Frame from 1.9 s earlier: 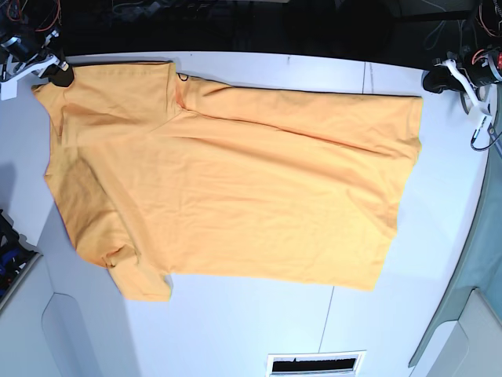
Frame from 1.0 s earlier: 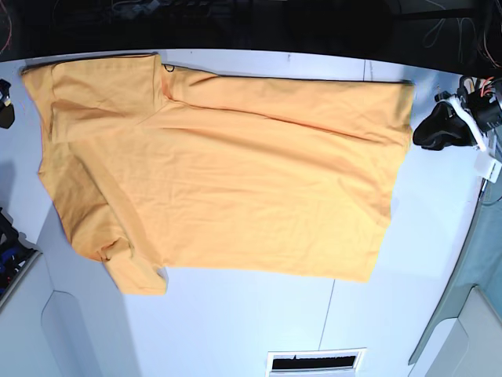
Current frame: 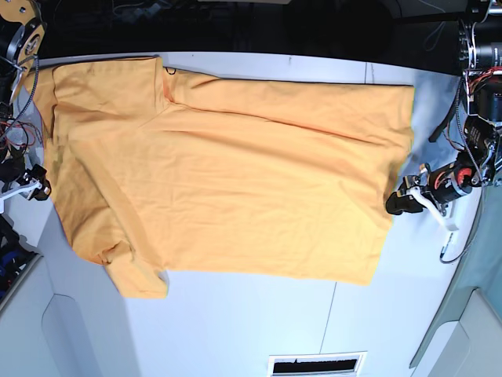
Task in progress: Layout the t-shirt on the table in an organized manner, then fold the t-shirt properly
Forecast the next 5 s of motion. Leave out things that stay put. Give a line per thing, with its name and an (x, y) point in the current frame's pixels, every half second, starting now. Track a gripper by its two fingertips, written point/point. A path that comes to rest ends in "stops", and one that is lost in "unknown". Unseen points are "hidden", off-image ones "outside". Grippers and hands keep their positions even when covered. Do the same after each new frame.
orange t-shirt: (213, 172) (213, 171) (213, 167) (213, 165) (213, 165) (213, 165) (213, 165) (213, 164) (213, 161) (215, 147) (216, 134)
robot's left gripper: (400, 210)/(385, 211) (387, 206)/(386, 206) (392, 181)/(391, 181) (390, 182)/(385, 181) (403, 212)/(393, 209) (399, 209)/(384, 203) (397, 235)/(380, 234) (372, 233)/(362, 234) (363, 244)/(362, 244) (384, 199)/(383, 199) (382, 215)/(371, 210)
robot's right gripper: (48, 200)/(37, 193) (48, 194)/(47, 194) (36, 165)/(36, 165) (38, 155)/(29, 150) (23, 230)/(10, 223) (74, 219)/(61, 212) (81, 217)/(68, 210) (87, 218)/(76, 212) (75, 223)/(74, 223) (49, 165)/(48, 165) (47, 187)/(32, 181)

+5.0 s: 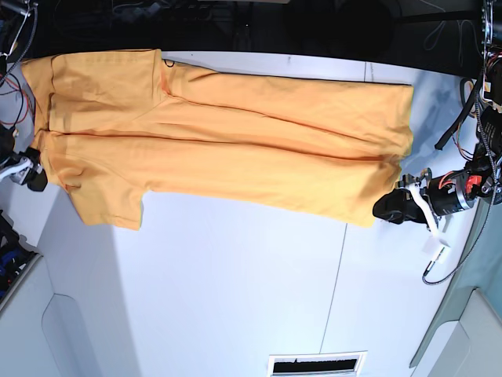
orange t-shirt: (216, 134) (216, 134) (217, 134) (221, 130) (227, 122) stops
robot's left gripper: (383, 218)/(371, 213) (383, 213)/(367, 208) (366, 220)/(352, 217) (376, 210)/(375, 210) (392, 183)/(391, 183) (386, 129)/(378, 122) (429, 165)/(418, 160) (416, 127)/(397, 121) (434, 136)/(414, 131) (424, 129)/(406, 128) (405, 121)/(389, 119)
robot's right gripper: (45, 194)/(31, 187) (69, 212)/(54, 204) (104, 210)/(92, 206) (99, 219)/(98, 219) (66, 162)/(65, 162) (67, 137)/(55, 135) (70, 150)/(56, 148) (78, 149)/(63, 146) (86, 141)/(71, 138) (104, 127)/(89, 125) (104, 127)/(89, 125)

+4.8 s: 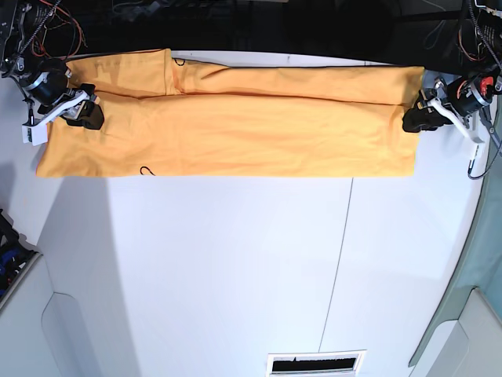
orange t-shirt: (227, 119) (230, 121) (233, 122) (216, 123) (187, 122) (170, 119) (165, 118) (163, 118) (164, 118) (155, 118) (145, 137)
robot's left gripper: (412, 124)/(396, 123) (381, 110)/(380, 110) (408, 142)/(406, 141) (375, 178)/(373, 176) (234, 135)/(233, 132) (175, 126)/(165, 112) (152, 126)/(140, 109) (161, 131)/(145, 107) (226, 168)/(207, 149) (307, 132)/(287, 118) (241, 99)/(222, 84)
robot's right gripper: (104, 127)/(89, 125) (104, 128)/(90, 126) (101, 149)/(86, 147) (98, 150)/(83, 149) (78, 150)/(63, 148) (61, 145)/(37, 139) (49, 133)/(28, 124) (50, 135)/(29, 125) (96, 129)/(74, 125) (75, 126)/(73, 126) (45, 166)/(43, 166)

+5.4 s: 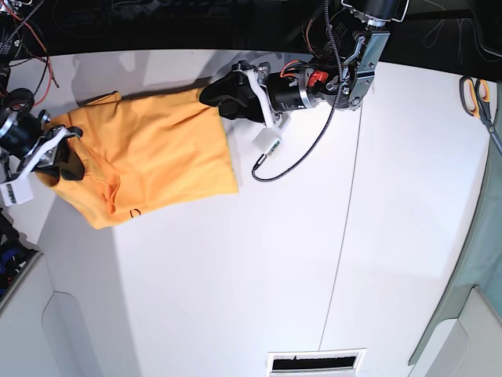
orange t-shirt: (141, 156) (175, 157) (188, 160) stops
robot's left gripper: (225, 109)/(208, 96) (225, 109)/(207, 97) (226, 108)/(208, 96) (229, 105)/(212, 94) (267, 102)/(252, 92) (306, 112)/(290, 101) (339, 125)/(323, 115) (341, 126)/(326, 117) (341, 126)/(325, 117) (338, 126)/(329, 120) (222, 115)/(221, 113)
robot's right gripper: (87, 181)/(85, 182) (223, 141)/(196, 165) (262, 151)/(237, 180) (235, 148)/(211, 178) (217, 148)/(193, 177) (238, 138)/(218, 172) (266, 133)/(253, 171) (178, 239)/(178, 239) (190, 178)/(190, 178) (256, 239)/(256, 239) (179, 250)/(179, 250)

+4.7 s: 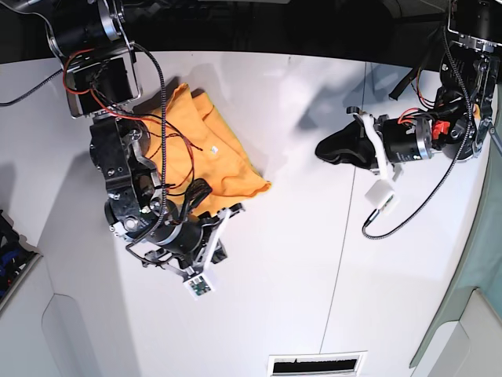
orange t-shirt: (187, 162) (186, 165) (193, 167) (232, 165) (258, 154) (268, 152) (267, 152) (266, 150) (262, 150) (258, 149) (256, 149)
robot's left gripper: (316, 148)/(313, 146) (171, 116)/(170, 114) (235, 143)/(233, 142) (290, 184)/(289, 183) (290, 198)/(289, 197) (291, 215)/(290, 214) (294, 181)/(293, 180) (285, 136)/(284, 135) (311, 184)/(309, 183) (300, 160)/(299, 159) (322, 179)/(321, 178)
robot's right gripper: (224, 259)/(224, 259) (194, 239)/(194, 239) (156, 216)/(156, 216) (194, 159)/(194, 159) (219, 133)/(218, 133) (214, 133)/(213, 134) (248, 185)/(248, 185) (249, 142)/(249, 142) (250, 188)/(250, 188) (228, 181)/(228, 181) (231, 214)/(231, 214)

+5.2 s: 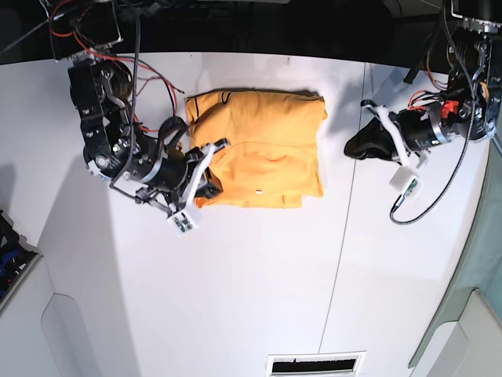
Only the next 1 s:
robot's left gripper: (346, 152)/(344, 151) (385, 55)/(383, 54) outside
robot's right gripper: (222, 191)/(221, 191) (188, 85)/(188, 85) outside

